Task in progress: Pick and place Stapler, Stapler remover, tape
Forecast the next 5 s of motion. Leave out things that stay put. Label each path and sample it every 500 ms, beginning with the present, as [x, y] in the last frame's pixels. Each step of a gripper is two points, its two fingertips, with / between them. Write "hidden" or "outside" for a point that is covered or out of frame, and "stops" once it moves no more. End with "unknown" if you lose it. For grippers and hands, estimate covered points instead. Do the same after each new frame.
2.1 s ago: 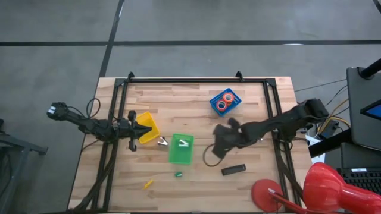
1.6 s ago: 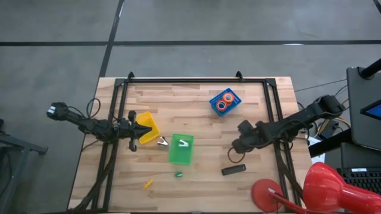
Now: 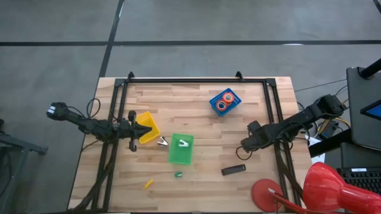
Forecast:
teal staple remover: hidden hidden hidden [233, 133] [222, 135] [208, 137] [195, 141] [185, 147] [181, 150] stops
robot's right gripper: [255, 138]/[257, 137] [256, 137]/[256, 137] [249, 136]/[249, 136] [237, 135]/[237, 135] [223, 138]/[223, 138] [211, 139]/[211, 139] [197, 144]/[197, 144] [186, 150]/[186, 150] stops

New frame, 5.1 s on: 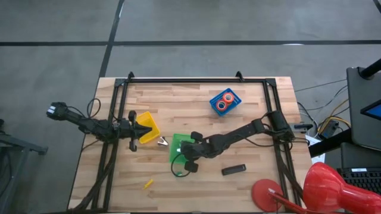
black stapler: [233, 169] [233, 169] [233, 169] [233, 169] [233, 169] [233, 169] [233, 169] [231, 170] [220, 170] [205, 160] [193, 146]
robot's right gripper: [185, 152]/[185, 152] [184, 154]/[184, 150] [194, 160]/[194, 153] [218, 164]/[216, 156] [237, 171]/[236, 159] [241, 174]/[240, 162] [239, 175]/[238, 165] [238, 173]/[238, 168] [227, 172]/[226, 168] [212, 163]/[212, 158] [199, 149]/[199, 144]

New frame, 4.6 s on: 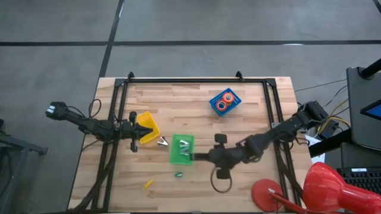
black stapler: [202, 157] [191, 143] [185, 137] [183, 133] [183, 133] [184, 132] [184, 132] [187, 134] [189, 137] stops
robot's left gripper: [152, 130]/[152, 131] [151, 127]/[151, 128] [154, 126]/[154, 131] [165, 124]/[167, 134] [175, 125]/[177, 136] [178, 126]/[180, 136] [179, 130]/[179, 132] [177, 127]/[178, 134] [176, 125]/[178, 136] [186, 125]/[188, 136] [190, 128]/[191, 137]
robot's right gripper: [209, 160]/[209, 155] [198, 147]/[198, 142] [192, 141]/[193, 136] [189, 137]/[190, 132] [189, 137]/[190, 132] [190, 137]/[190, 132] [190, 137]/[191, 132] [191, 139]/[192, 134] [196, 141]/[196, 137] stops

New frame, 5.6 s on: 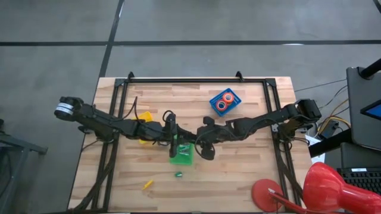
black stapler: [188, 138] [176, 133] [165, 128] [154, 124] [141, 122] [140, 120] [140, 121] [144, 125] [151, 130] stops
robot's left gripper: [190, 132]/[190, 137] [185, 128]/[186, 133] [166, 119]/[168, 123] [152, 118]/[154, 122] [141, 115]/[143, 119] [139, 115]/[142, 118] [140, 115]/[143, 118] [143, 119]/[148, 123] [147, 122]/[152, 125] [154, 128]/[157, 133] [157, 148]/[157, 154]
robot's right gripper: [194, 142]/[195, 137] [199, 144]/[200, 136] [205, 150]/[205, 141] [205, 151]/[206, 143] stops

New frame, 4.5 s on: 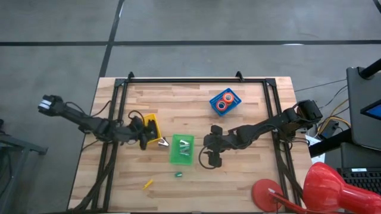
robot's left gripper: [154, 128]/[157, 133] [157, 148]/[157, 154] [155, 167]/[156, 173] [153, 176]/[156, 182] [152, 181]/[156, 187] [153, 184]/[153, 185] [155, 173]/[155, 173] [155, 152]/[155, 152] [157, 121]/[157, 121] [152, 123]/[153, 124] [152, 125]/[157, 127]
robot's right gripper: [204, 152]/[205, 144] [205, 154]/[206, 145] [205, 154]/[206, 145] [210, 156]/[209, 148] [211, 158]/[211, 150] stops

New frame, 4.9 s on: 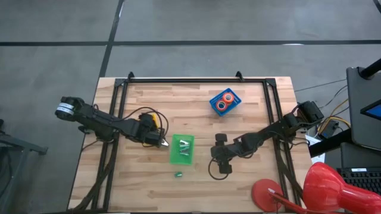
small green stapler: [179, 175] [179, 175] [179, 175] [179, 175] [179, 175] [178, 174] [177, 174] [172, 161] [166, 148] [158, 135] [151, 131]
robot's left gripper: [151, 124]/[155, 126] [172, 139]/[176, 145] [178, 166]/[179, 173] [181, 175]/[182, 182] [178, 174]/[179, 180] [179, 171]/[180, 177] [180, 173]/[180, 175] [182, 172]/[182, 175] [175, 155]/[176, 158] [159, 134]/[161, 136] [149, 131]/[151, 132]
robot's right gripper: [213, 160]/[212, 152] [214, 160]/[213, 152] [214, 160]/[213, 152] [214, 160]/[213, 152] [214, 160]/[213, 152] [213, 160]/[213, 152] [214, 160]/[213, 152] [216, 158]/[215, 149] [229, 153]/[226, 144] [238, 145]/[236, 136] [244, 150]/[240, 141]

